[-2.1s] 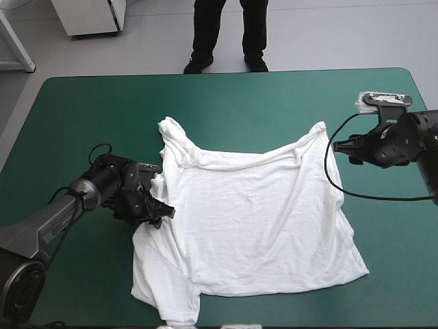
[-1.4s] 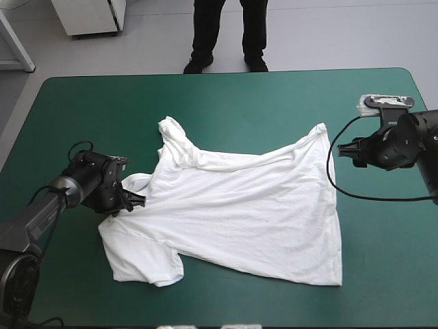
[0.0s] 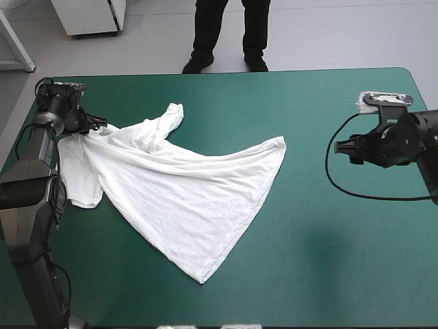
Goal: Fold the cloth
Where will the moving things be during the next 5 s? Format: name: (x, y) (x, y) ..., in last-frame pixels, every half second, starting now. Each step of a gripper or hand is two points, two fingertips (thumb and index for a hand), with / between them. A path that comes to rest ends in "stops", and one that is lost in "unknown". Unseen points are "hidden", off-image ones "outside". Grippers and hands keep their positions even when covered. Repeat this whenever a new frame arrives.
left gripper: (79, 134)/(87, 134) (63, 124)/(90, 123) (86, 145)/(125, 150) (171, 195)/(167, 217) (203, 248)/(182, 270) (212, 261)/(190, 280) (204, 273)/(199, 277) (203, 274)/(201, 277) (203, 274)/(201, 277) (202, 272)/(199, 275) (193, 253)/(190, 255)
right gripper: (353, 162)/(385, 166) (351, 163)/(384, 166) (352, 165)/(384, 168) (350, 167)/(382, 171) (350, 168)/(382, 171) (350, 169)/(382, 172) (355, 169)/(377, 173) (316, 164)/(346, 163) (289, 137)/(316, 134) (273, 142)/(295, 139) (275, 135)/(290, 134)

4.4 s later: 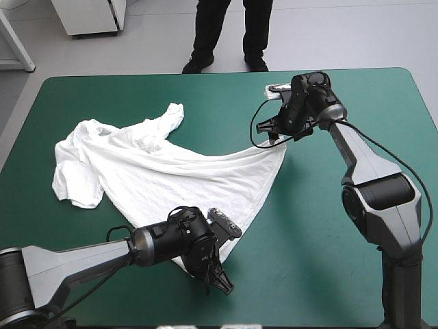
white t-shirt: (170, 182) (169, 179) (169, 175) (170, 161) (183, 124) (224, 89) (233, 93) (235, 75) (227, 33) (235, 80) (236, 101)
left gripper: (203, 274)/(201, 277) (194, 255)/(191, 258) (185, 235)/(182, 238) (158, 184)/(156, 188) (102, 83)/(101, 88) (60, 12)/(59, 16) outside outside outside (146, 34)/(150, 35) (144, 87)/(147, 89)
right gripper: (272, 143)/(296, 140) (275, 136)/(291, 134) (278, 129)/(286, 129) (293, 109)/(297, 109) (339, 62)/(343, 63) (397, 17)/(401, 18) outside outside outside (315, 52)/(319, 52) (316, 117)/(319, 117)

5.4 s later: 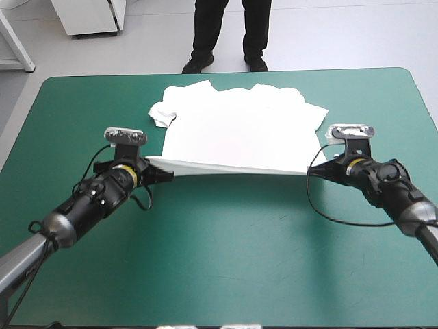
white t-shirt: (240, 132) (240, 163) (240, 178) (240, 185) (240, 191) stops
left gripper: (144, 159)/(148, 161) (135, 220)/(138, 222) (135, 251)/(138, 254) (116, 221)/(136, 222) (100, 189)/(135, 190) (111, 153)/(147, 156) (130, 154)/(161, 158) (151, 164)/(166, 167) (161, 167)/(165, 168) stops
right gripper: (331, 164)/(334, 164) (337, 219)/(341, 219) (349, 244)/(353, 244) (352, 222)/(372, 223) (355, 198)/(390, 201) (349, 162)/(383, 167) (344, 147)/(377, 152) (342, 144)/(374, 149) (330, 144)/(360, 146) (310, 148)/(335, 147) (300, 157)/(322, 158)
hand on the right: outside outside outside outside outside outside (133, 32)/(136, 37) outside outside (36, 51)/(42, 58) outside

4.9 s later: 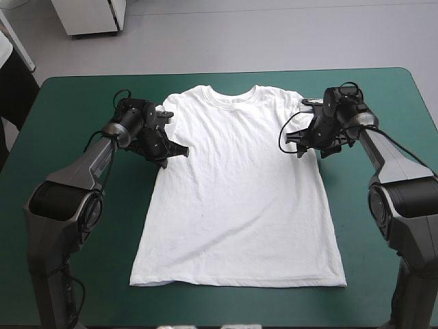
white t-shirt: (240, 191) (240, 191) (239, 186) (237, 164) (234, 129) (234, 94) (238, 74) (244, 110) (244, 138) (244, 172) (244, 177)
left gripper: (161, 167)/(165, 168) (163, 165)/(167, 166) (161, 151)/(164, 151) (148, 109)/(151, 110) (132, 68)/(135, 69) (128, 31)/(131, 31) (149, 21)/(153, 22) (168, 103)/(172, 103) (157, 156)/(160, 157) (147, 206)/(152, 206) (130, 199)/(147, 192)
right gripper: (299, 157)/(323, 158) (304, 159)/(316, 159) (311, 147)/(314, 147) (323, 108)/(327, 108) (338, 78)/(342, 79) (342, 49)/(346, 50) (326, 37)/(330, 37) (313, 112)/(316, 113) (323, 167)/(326, 168) (332, 213)/(338, 214) (336, 199)/(358, 201)

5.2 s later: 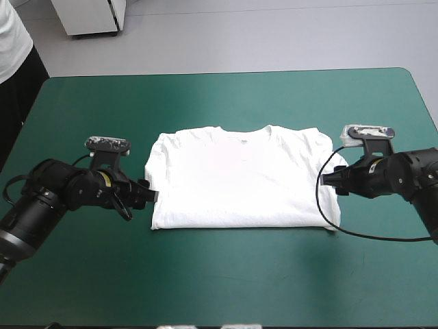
left gripper: (123, 195)/(145, 186) (112, 167)/(135, 160) (115, 167)/(137, 160) (116, 167)/(138, 160) (116, 169)/(138, 162) (116, 171)/(138, 163) (116, 171)/(139, 164) (116, 171)/(139, 164) (115, 185)/(141, 183) (121, 201)/(150, 204) (133, 215)/(163, 220)
right gripper: (338, 193)/(366, 196) (353, 167)/(384, 171) (343, 157)/(370, 161) (333, 165)/(356, 168) (334, 166)/(345, 167) (327, 154)/(332, 154) (299, 151)/(306, 152) (281, 155)/(298, 156) (311, 177)/(337, 179) (333, 189)/(361, 192) (334, 190)/(362, 193)
hand on the left: outside outside outside (125, 53)/(121, 60) (189, 37)/(184, 46) outside outside (244, 9)/(242, 14) (233, 3)/(229, 7) (227, 0)/(223, 3) (229, 0)/(226, 3)

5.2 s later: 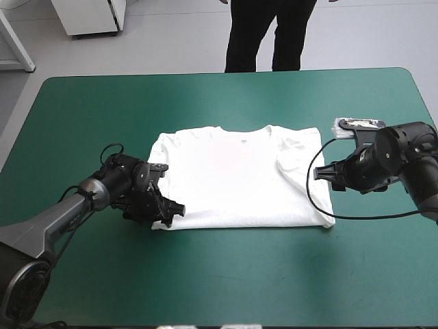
white t-shirt: (239, 179) (239, 179) (239, 179) (239, 179) (239, 168) (239, 158) (240, 147) stops
left gripper: (138, 221)/(168, 226) (151, 223)/(162, 225) (157, 223)/(162, 225) (158, 223)/(162, 224) (163, 191)/(167, 192) (168, 159)/(172, 160) (173, 128)/(177, 129) (167, 129)/(184, 131) (187, 121)/(201, 123) (227, 143)/(230, 144) (232, 154)/(235, 155)
right gripper: (334, 190)/(363, 193) (327, 203)/(354, 206) (317, 222)/(341, 226) (325, 226)/(329, 227) (319, 193)/(322, 194) (312, 160)/(316, 160) (306, 128)/(310, 128) (302, 133)/(319, 136) (321, 121)/(341, 124) (332, 120)/(350, 123) (333, 119)/(350, 122)

